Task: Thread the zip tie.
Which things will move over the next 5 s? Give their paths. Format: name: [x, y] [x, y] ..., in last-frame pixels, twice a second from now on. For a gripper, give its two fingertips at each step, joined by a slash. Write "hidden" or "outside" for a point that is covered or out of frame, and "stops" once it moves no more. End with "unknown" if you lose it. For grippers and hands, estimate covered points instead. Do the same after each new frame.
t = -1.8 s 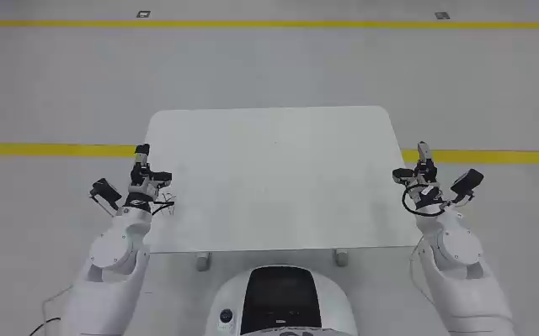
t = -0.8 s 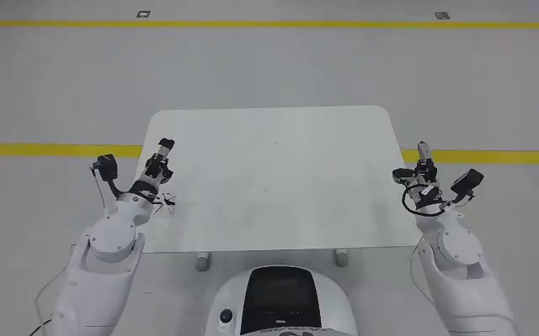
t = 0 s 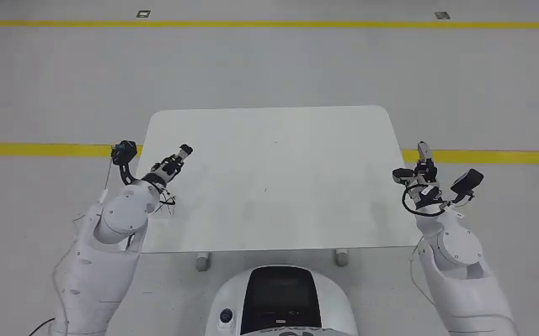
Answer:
robot's left gripper: [164, 171]/[190, 147] [165, 174]/[196, 154] [153, 180]/[196, 169] [147, 182]/[190, 169] [133, 185]/[177, 172] [131, 196]/[175, 181] [133, 197]/[176, 182] [131, 200]/[176, 189] [129, 200]/[174, 190] [133, 199]/[177, 188] [138, 199]/[171, 190]

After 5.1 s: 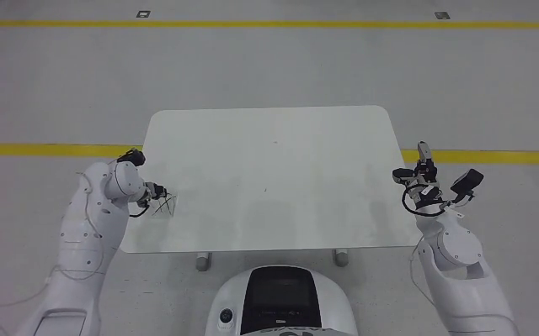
robot's left gripper: [142, 199]/[167, 192] [148, 196]/[164, 192] [150, 200]/[159, 197] [152, 202]/[162, 200] [155, 201]/[160, 200] [159, 201]/[160, 201] [160, 199]/[163, 199] [155, 199]/[164, 196] [152, 201]/[162, 197] [153, 202]/[162, 199] [159, 201]/[159, 201]

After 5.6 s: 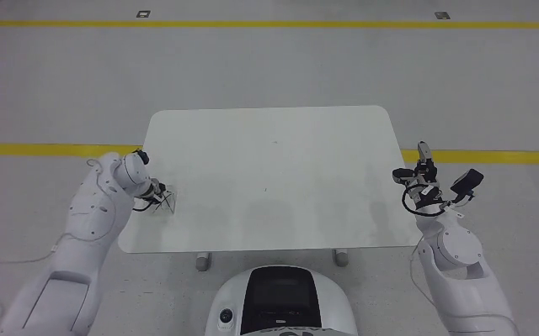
black zip tie: [161, 199] [156, 194] [159, 201] [171, 203] [177, 205] [185, 184] [192, 179] [193, 164] [194, 158] stops
robot's left gripper: [159, 195]/[159, 195] [154, 191]/[155, 191] [160, 196]/[160, 196] [174, 199]/[174, 199] [181, 200]/[181, 200] [188, 179]/[188, 179] [193, 173]/[193, 173] [192, 151]/[192, 151] [193, 152]/[193, 152] [195, 147]/[195, 147] [192, 151]/[192, 151]
robot's right gripper: [423, 141]/[398, 170] [423, 141]/[398, 170] [423, 141]/[398, 170] [423, 141]/[398, 170] [423, 141]/[398, 170] [423, 141]/[398, 170] [423, 141]/[398, 169] [296, 167]/[306, 185] [277, 169]/[290, 186] [235, 174]/[256, 189] [216, 173]/[240, 188]

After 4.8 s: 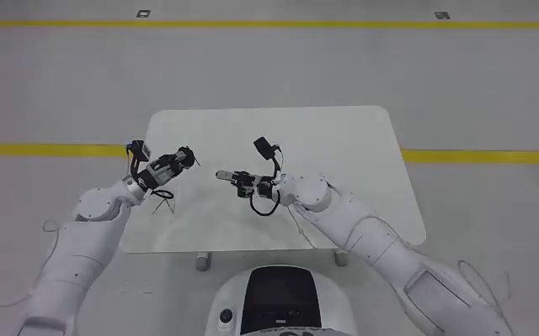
black zip tie: [193, 157] [200, 163] [205, 167] [205, 166] [209, 169] stops
robot's left gripper: [192, 151]/[192, 151] [199, 158]/[199, 158] [204, 162]/[204, 162] [205, 161]/[204, 161] [207, 164]/[207, 163] stops
robot's right gripper: [216, 174]/[239, 188] [220, 161]/[235, 180] [213, 159]/[228, 180] [211, 159]/[226, 180] [210, 163]/[219, 174] [209, 165]/[215, 173] [210, 169]/[213, 173] [213, 169]/[214, 171] [214, 171]/[214, 171] [214, 171]/[214, 171] [209, 168]/[216, 177]

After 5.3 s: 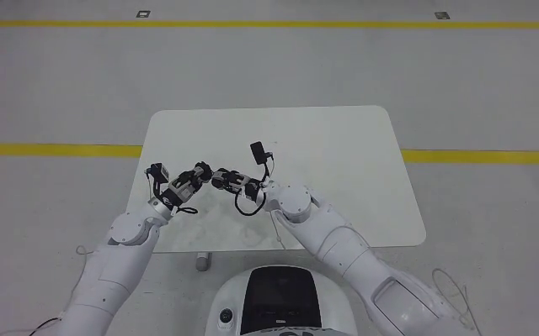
black zip tie: [211, 171] [211, 170] [215, 170] [218, 171] [218, 181] [219, 197] [220, 206] [221, 213] [223, 213] stops
robot's left gripper: [208, 165]/[208, 165] [209, 166]/[209, 166] [211, 170]/[206, 160] [204, 181]/[186, 152] [204, 184]/[188, 155] [203, 197]/[187, 167] [213, 203]/[200, 174] [214, 205]/[197, 178] [217, 211]/[198, 183] [217, 213]/[198, 184] [214, 215]/[193, 182]
robot's right gripper: [211, 173]/[212, 175] [213, 173]/[213, 173] [215, 173]/[215, 173] [218, 176]/[218, 176] [217, 183]/[217, 183] [224, 200]/[224, 200] [225, 209]/[225, 209] [227, 216]/[227, 216] [230, 216]/[230, 216] [230, 217]/[230, 217] [234, 220]/[234, 220]

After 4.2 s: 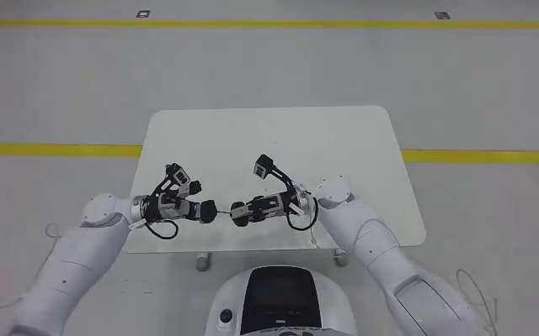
robot's left gripper: [217, 213]/[198, 186] [218, 216]/[197, 184] [214, 215]/[193, 182] [213, 215]/[190, 179] [216, 210]/[206, 190] [217, 209]/[211, 198] [216, 207]/[214, 203] [215, 206]/[215, 206] [211, 205]/[211, 204] [209, 200]/[209, 200] [211, 199]/[211, 199]
robot's right gripper: [230, 216]/[230, 216] [233, 219]/[233, 219] [234, 220]/[234, 220] [239, 213]/[239, 213] [239, 211]/[239, 211] [238, 213]/[238, 213] [238, 213]/[238, 213] [238, 215]/[238, 215] [241, 211]/[240, 219] [252, 207]/[249, 228] [248, 201]/[246, 224]

